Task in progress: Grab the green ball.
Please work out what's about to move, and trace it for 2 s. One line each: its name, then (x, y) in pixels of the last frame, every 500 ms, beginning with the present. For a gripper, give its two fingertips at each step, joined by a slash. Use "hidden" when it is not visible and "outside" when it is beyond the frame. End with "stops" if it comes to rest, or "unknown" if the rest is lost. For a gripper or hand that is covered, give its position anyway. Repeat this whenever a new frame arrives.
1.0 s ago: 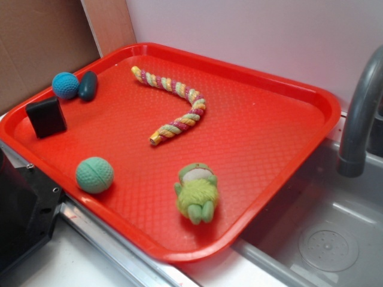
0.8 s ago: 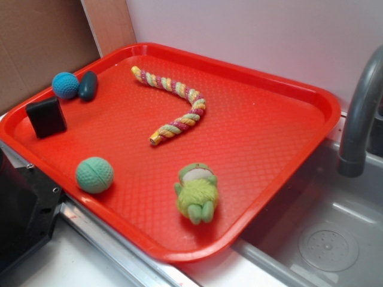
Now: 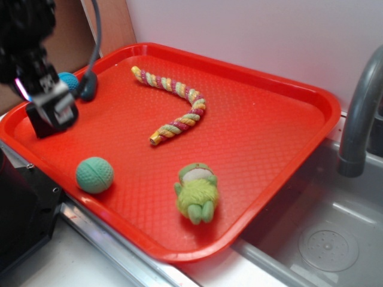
green dimpled ball: (95, 175) (95, 175) (91, 174) (80, 163) (72, 69)
robot's right gripper: (43, 95)/(70, 112) (76, 146)/(103, 167) (90, 173)/(116, 194) (86, 175)/(103, 189) (82, 73)/(100, 80)

